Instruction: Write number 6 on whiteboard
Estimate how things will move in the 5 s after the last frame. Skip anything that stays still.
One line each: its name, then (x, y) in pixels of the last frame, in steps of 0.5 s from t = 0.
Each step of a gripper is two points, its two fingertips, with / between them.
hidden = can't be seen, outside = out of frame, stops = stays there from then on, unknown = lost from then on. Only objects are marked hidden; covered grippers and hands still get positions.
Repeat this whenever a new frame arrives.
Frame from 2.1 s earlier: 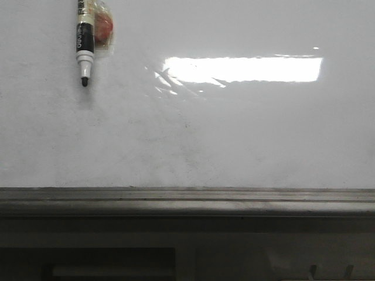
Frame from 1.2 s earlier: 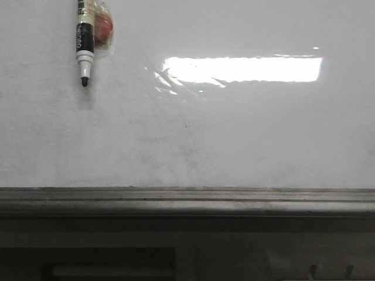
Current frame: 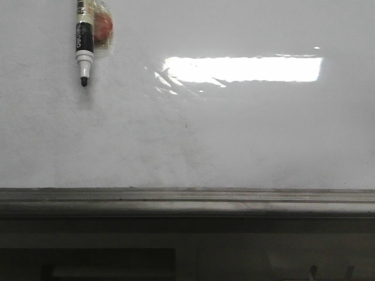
whiteboard marker with taped red magnet: (87, 32) (87, 32) (87, 32) (87, 32) (88, 32) (99, 35) (123, 45) (169, 49) (198, 45) (239, 37) (303, 29)
left gripper: outside outside outside outside (107, 36)/(66, 51) (111, 57)/(90, 56) (117, 82)/(103, 68) (155, 94)/(144, 74) (183, 88)/(172, 68) outside outside
right gripper: outside outside outside outside outside outside (353, 7)/(349, 0) (293, 18)/(289, 0) (246, 27)/(232, 4) (280, 23)/(264, 4) (343, 15)/(336, 1)

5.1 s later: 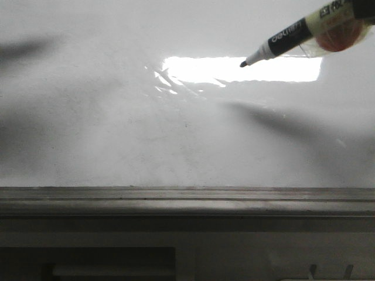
whiteboard marker with taped red magnet: (316, 27) (310, 129) (318, 83) (328, 105) (281, 15) (260, 7) (258, 4) (219, 3) (158, 3) (91, 32) (99, 59)
left gripper: outside outside outside outside (233, 36)/(170, 23) (238, 61)/(177, 52) (234, 68)/(197, 57) (206, 48)/(186, 35) (168, 25)/(149, 16) (105, 68)/(86, 76) (109, 108)/(90, 114)
right gripper: (356, 13)/(350, 0) (333, 126)/(325, 105) (342, 78)/(337, 57) (371, 94)/(360, 68) outside outside outside outside outside outside outside

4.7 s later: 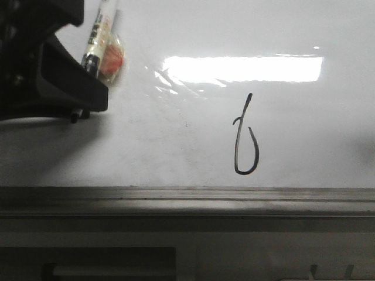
whiteboard marker with taped red magnet: (99, 49) (98, 65) (98, 66) stops
left gripper: (107, 100)/(88, 107) (111, 113)/(92, 119) outside outside outside outside outside outside outside outside outside

